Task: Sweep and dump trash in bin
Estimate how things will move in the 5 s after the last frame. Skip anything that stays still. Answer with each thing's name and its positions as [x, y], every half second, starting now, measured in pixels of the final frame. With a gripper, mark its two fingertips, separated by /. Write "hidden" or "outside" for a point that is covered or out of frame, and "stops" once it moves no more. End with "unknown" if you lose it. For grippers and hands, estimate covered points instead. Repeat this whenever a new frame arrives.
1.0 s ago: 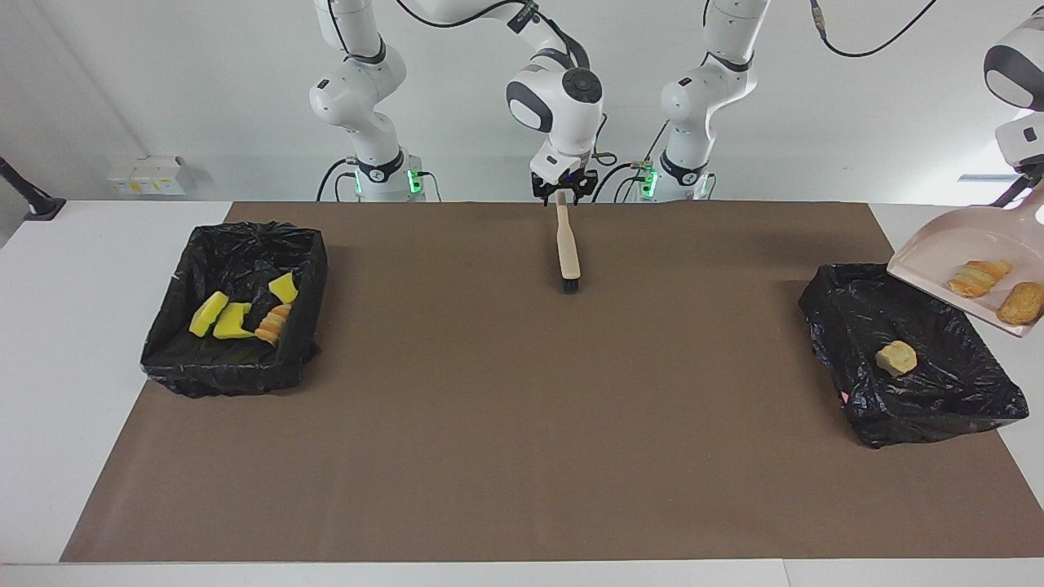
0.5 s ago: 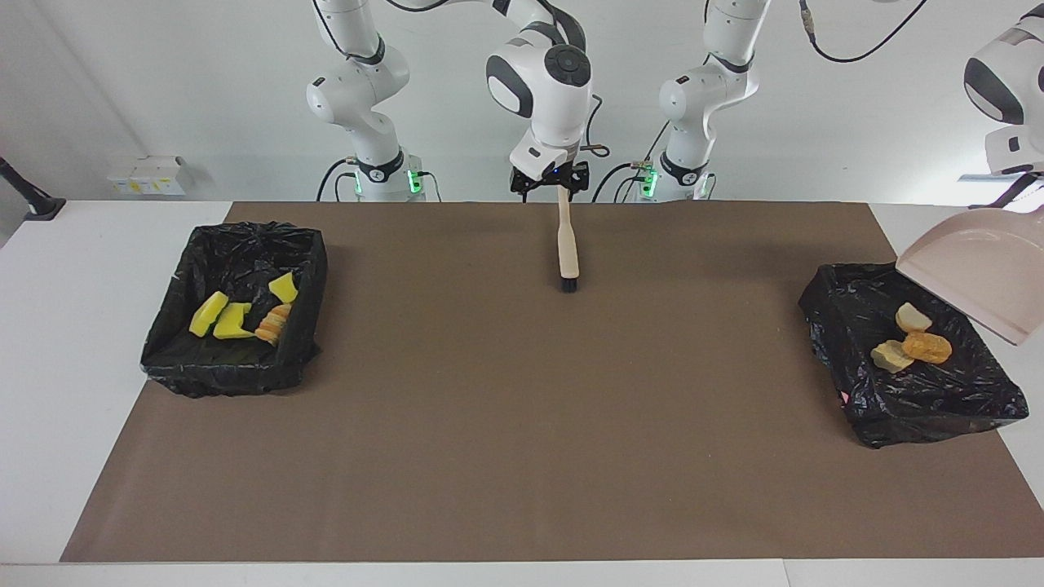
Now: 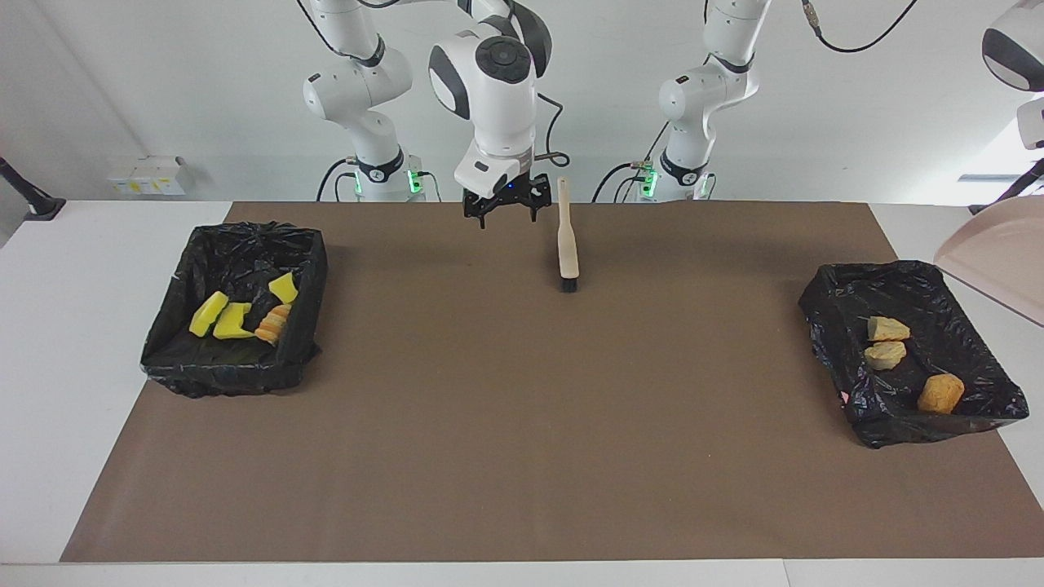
beige dustpan: [1018, 256] [955, 280] [866, 302] [741, 324] [645, 360] [585, 373] [569, 371] stops
robot's left gripper: outside [1028, 190]/outside [866, 216]/[888, 220] [709, 240]/[728, 242] [625, 283]/[641, 283] [567, 306]/[582, 306] [561, 306]/[575, 307] [554, 302]/[597, 304] [640, 265]/[690, 266] [741, 235]/[794, 240] [780, 200]/[836, 208]
robot's right gripper: [485, 225]/[531, 219] [405, 249]/[455, 235] [316, 264]/[370, 248] [231, 260]/[293, 251] [210, 243]/[271, 244] [207, 226]/[266, 228] [220, 228]/[278, 230] stops

